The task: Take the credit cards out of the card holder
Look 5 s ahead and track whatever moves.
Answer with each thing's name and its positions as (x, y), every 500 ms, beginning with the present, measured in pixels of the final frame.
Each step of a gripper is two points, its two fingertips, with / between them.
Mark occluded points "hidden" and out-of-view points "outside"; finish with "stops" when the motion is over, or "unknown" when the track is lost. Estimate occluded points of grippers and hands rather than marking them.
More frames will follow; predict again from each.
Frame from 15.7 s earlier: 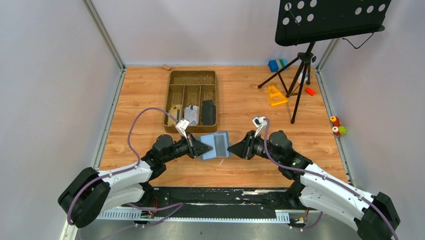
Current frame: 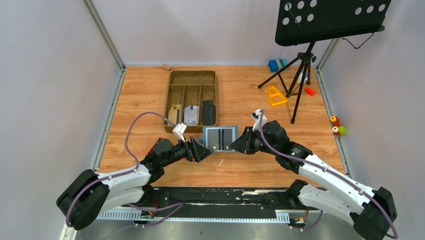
robot's left gripper: (204, 148)/(213, 151) (205, 148)/(214, 151) (206, 148)/(214, 151) (209, 149)/(216, 150) (210, 146)/(213, 147) (211, 146)/(211, 146) (211, 150)/(211, 150) (210, 149)/(210, 149) (211, 148)/(211, 148) stops
robot's right gripper: (231, 145)/(232, 145) (230, 146)/(232, 145) (230, 146)/(231, 145) (230, 148)/(232, 149) (231, 148)/(232, 148) (231, 149)/(232, 149) (233, 148)/(239, 148) (226, 145)/(229, 145) (220, 144)/(223, 144) stops

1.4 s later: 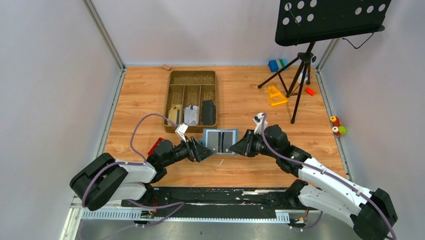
robot's right gripper: (230, 148)/(232, 148) (231, 147)/(232, 148) (231, 148)/(232, 148) (232, 148)/(237, 149) (229, 145)/(233, 145) (221, 145)/(224, 145) (218, 144)/(221, 144) (218, 144)/(222, 145) (217, 143)/(219, 143) (219, 143)/(219, 143) (221, 144)/(221, 144)

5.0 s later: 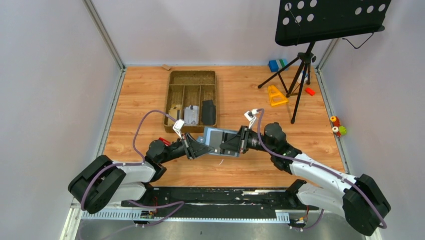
blue card holder: (221, 142) (220, 141) (207, 140) (200, 150) (197, 148) (195, 147) (194, 146) (196, 147) (200, 151) (204, 147) (208, 143)
black credit card: (218, 141) (223, 143) (230, 132) (210, 112) stops
robot's left gripper: (213, 147)/(213, 147) (212, 147)/(212, 147) (204, 145)/(204, 145) (192, 155)/(192, 155) (190, 154)/(190, 154) (189, 153)/(189, 153) (188, 152)/(188, 152) (190, 154)/(190, 154) (193, 156)/(193, 156) (198, 156)/(198, 156) (203, 149)/(203, 149)
robot's right gripper: (221, 144)/(221, 144) (225, 145)/(225, 145) (233, 137)/(234, 137) (213, 112)/(214, 112) (209, 112)/(210, 112) (210, 113)/(212, 113) (216, 108)/(222, 107) (232, 125)/(240, 123) (235, 142)/(247, 141) (233, 147)/(245, 146) (230, 151)/(241, 149)

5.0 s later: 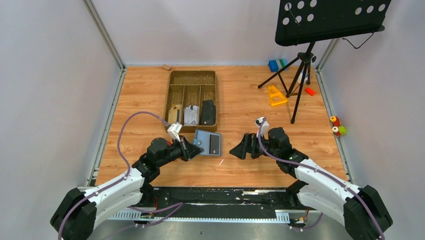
blue card holder: (208, 143) (208, 143) (207, 139) (213, 139) (216, 139) (218, 140) (218, 141) (218, 142) (217, 143) stops
robot's left gripper: (203, 149)/(203, 149) (203, 149)/(203, 149) (203, 145)/(203, 145) (208, 145)/(208, 145) (209, 145)/(209, 145) (210, 147)/(210, 147) (210, 146)/(210, 147) (207, 145)/(212, 148) (208, 147)/(214, 150) (208, 145)/(214, 147) (211, 145)/(211, 145)
robot's right gripper: (230, 151)/(242, 149) (228, 151)/(238, 149) (228, 152)/(238, 150) (228, 149)/(235, 146) (226, 146)/(232, 145) (229, 145)/(230, 144) (229, 145)/(230, 145) (229, 146)/(230, 146) (228, 147)/(228, 147) stops

